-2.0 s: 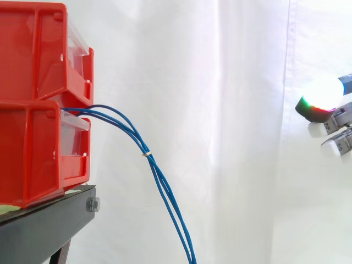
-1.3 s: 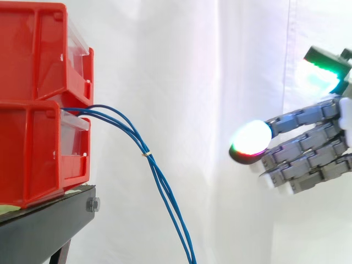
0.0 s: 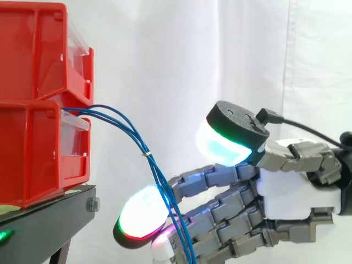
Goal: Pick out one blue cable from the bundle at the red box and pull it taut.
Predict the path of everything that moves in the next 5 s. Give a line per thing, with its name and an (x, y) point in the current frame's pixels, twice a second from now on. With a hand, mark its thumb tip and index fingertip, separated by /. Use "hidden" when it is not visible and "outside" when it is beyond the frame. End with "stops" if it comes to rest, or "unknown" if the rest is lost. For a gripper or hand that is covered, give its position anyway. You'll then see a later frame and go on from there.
blue cable bundle: (147, 155) (147, 155) (147, 155) (158, 154) (164, 153) (165, 150) (164, 149) (167, 148) (173, 144) (179, 140) (188, 125)
robot hand with glowing fingertips: (215, 147)/(141, 213) (203, 145)/(129, 213) (201, 136)/(128, 196) (199, 143)/(141, 188) (195, 145)/(149, 181) (190, 141)/(147, 173) (188, 131)/(144, 169) (188, 128)/(145, 161) (189, 131)/(148, 150) (191, 130)/(153, 142) (194, 110)/(161, 122)

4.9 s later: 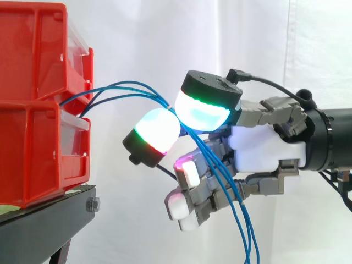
blue cable bundle: (187, 128) (193, 114) (193, 114) (193, 114) (190, 118) (196, 113) (198, 113) (198, 115) stops
robot hand with glowing fingertips: (194, 114)/(161, 126) (194, 95)/(161, 108) (194, 89)/(161, 109) (189, 90)/(161, 109) (190, 96)/(161, 113) (199, 102)/(165, 107) (200, 102)/(166, 106) (198, 99)/(166, 109) (196, 95)/(166, 111) (193, 89)/(166, 111) (191, 85)/(167, 112)

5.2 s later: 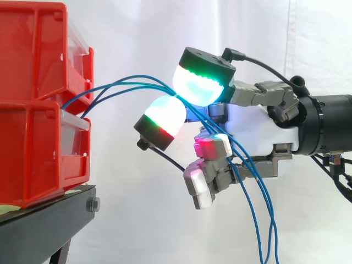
blue cable bundle: (200, 116) (199, 117) (199, 118) (199, 121) (202, 123) (207, 123) (211, 121) (210, 118) (210, 115) (212, 113) (215, 111)
robot hand with glowing fingertips: (191, 89)/(168, 112) (194, 90)/(167, 112) (196, 90)/(165, 112) (196, 92)/(163, 114) (200, 101)/(167, 116) (203, 102)/(172, 118) (199, 98)/(176, 119) (206, 100)/(177, 114) (213, 101)/(178, 110) (213, 96)/(179, 108) (208, 87)/(179, 107)

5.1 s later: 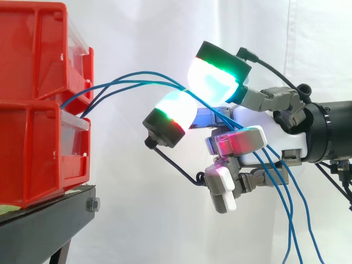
robot hand with glowing fingertips: (207, 85)/(179, 107) (211, 89)/(181, 107) (215, 92)/(181, 105) (219, 94)/(181, 103) (219, 90)/(180, 101) (210, 83)/(181, 101) (217, 92)/(182, 104) (212, 88)/(182, 103) (208, 84)/(182, 102) (211, 90)/(183, 108) (221, 92)/(181, 109)

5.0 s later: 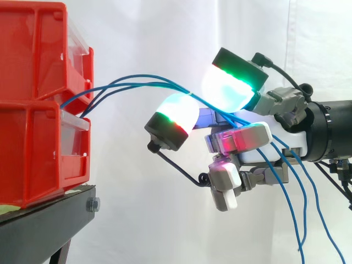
blue cable bundle: (222, 112) (222, 112) (226, 113) (225, 113) (224, 111) (223, 110) (222, 109) (223, 112) (223, 115) (223, 113) (219, 99)
robot hand with glowing fingertips: (221, 92)/(181, 109) (218, 88)/(182, 109) (220, 94)/(184, 109) (219, 92)/(184, 108) (212, 87)/(183, 106) (212, 80)/(184, 106) (212, 74)/(185, 106) (212, 82)/(186, 109) (213, 93)/(186, 113) (223, 95)/(190, 112) (242, 100)/(193, 98)

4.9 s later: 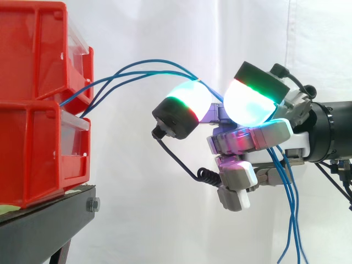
blue cable bundle: (218, 97) (222, 105) (225, 111) (224, 109) (224, 107) (225, 107) (224, 109) (220, 108) (222, 108) stops
robot hand with glowing fingertips: (243, 106)/(194, 97) (236, 76)/(192, 105) (227, 94)/(189, 104) (241, 104)/(191, 108) (229, 79)/(192, 107) (224, 87)/(193, 106) (225, 88)/(194, 107) (226, 86)/(193, 107) (223, 87)/(194, 107) (221, 90)/(195, 108) (225, 94)/(196, 111)

